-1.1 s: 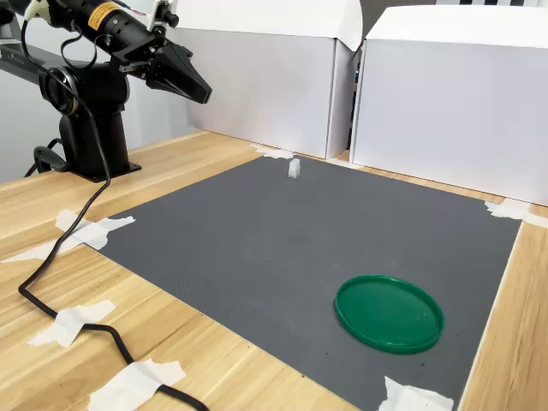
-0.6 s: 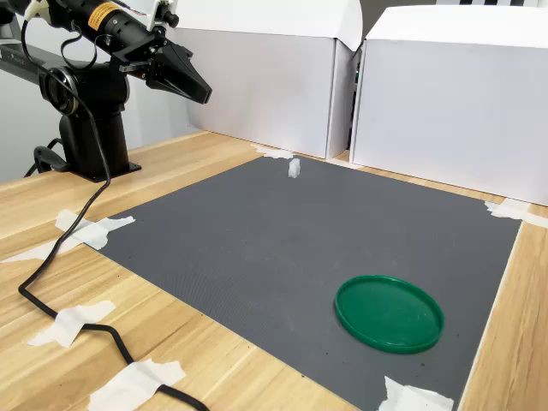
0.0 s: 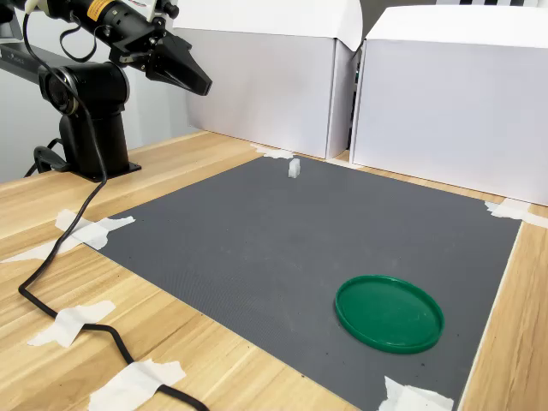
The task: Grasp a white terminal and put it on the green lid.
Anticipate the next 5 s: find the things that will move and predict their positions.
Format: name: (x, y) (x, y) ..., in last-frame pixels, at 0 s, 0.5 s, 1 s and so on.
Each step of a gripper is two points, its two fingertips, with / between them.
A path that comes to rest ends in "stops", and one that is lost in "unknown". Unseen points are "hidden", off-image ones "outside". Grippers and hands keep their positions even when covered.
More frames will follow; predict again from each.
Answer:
black robot gripper: (209, 86)/(205, 89) (221, 59)/(218, 61) (226, 55)/(230, 57) (235, 66)/(248, 69) (253, 91)/(275, 94) (271, 115)/(302, 120) (274, 139)/(307, 147) (273, 153)/(305, 164) (275, 161)/(304, 171) (282, 164)/(301, 170) (288, 167)/(299, 170)

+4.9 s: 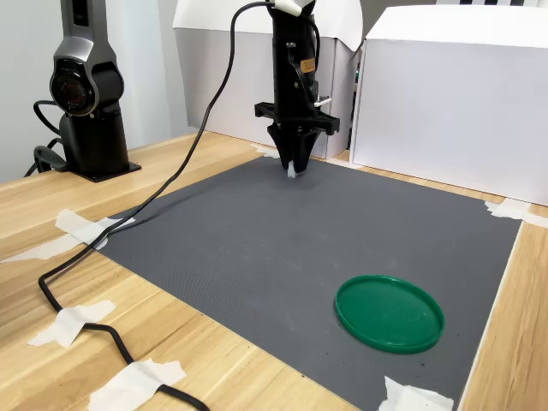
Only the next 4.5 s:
white terminal block: (293, 169) (307, 153) (339, 122) (363, 162) (383, 253) (383, 278) (383, 291) (384, 294) stops
black robot gripper: (288, 167)/(300, 170) (304, 152)/(313, 155) (337, 119)/(345, 123) (361, 156)/(371, 163) (382, 247)/(391, 258) (382, 274)/(391, 285) (388, 220)/(397, 229) (397, 112)/(407, 118) (338, 40)/(345, 42) (247, 51)/(249, 53)

